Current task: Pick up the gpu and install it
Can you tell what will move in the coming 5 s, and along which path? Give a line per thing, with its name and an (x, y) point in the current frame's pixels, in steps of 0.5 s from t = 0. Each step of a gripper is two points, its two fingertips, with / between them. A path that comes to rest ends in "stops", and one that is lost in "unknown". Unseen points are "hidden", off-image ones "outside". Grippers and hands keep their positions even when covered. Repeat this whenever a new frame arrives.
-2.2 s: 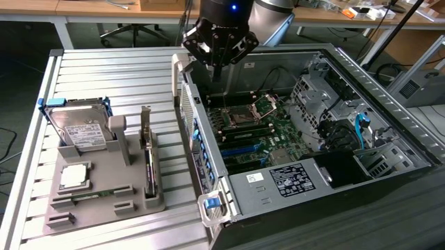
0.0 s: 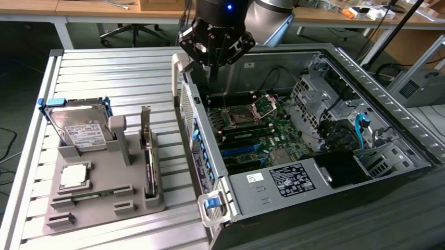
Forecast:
gripper: (212, 78)/(211, 78) (211, 78)/(210, 78) (210, 78)/(210, 78) (210, 78)/(210, 78) (209, 78)/(208, 78) (208, 78)/(208, 78) (208, 78)/(207, 78) (206, 78)/(206, 78) (205, 78)/(204, 78) stops

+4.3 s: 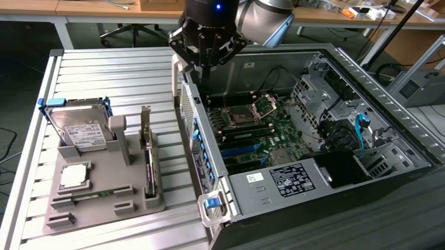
gripper: (204, 78)/(204, 78) (203, 78)/(203, 78) (201, 78)/(201, 78) (200, 78)/(200, 78) (199, 79)/(198, 79) (197, 79)/(196, 79) (194, 79)/(194, 79) (192, 79)/(192, 79) (191, 79)/(190, 79) (189, 79)/(188, 79) (187, 79)/(187, 80)

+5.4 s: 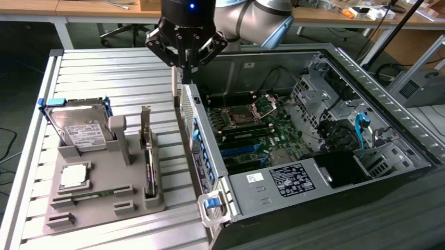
gripper: (186, 80)/(186, 80) (184, 80)/(184, 80) (182, 80)/(181, 80) (176, 80)/(175, 80) (172, 81)/(172, 81) (170, 81)/(170, 81) (166, 81)/(166, 81) (163, 81)/(162, 81) (160, 82)/(159, 82) (156, 82)/(156, 82) (153, 82)/(153, 82)

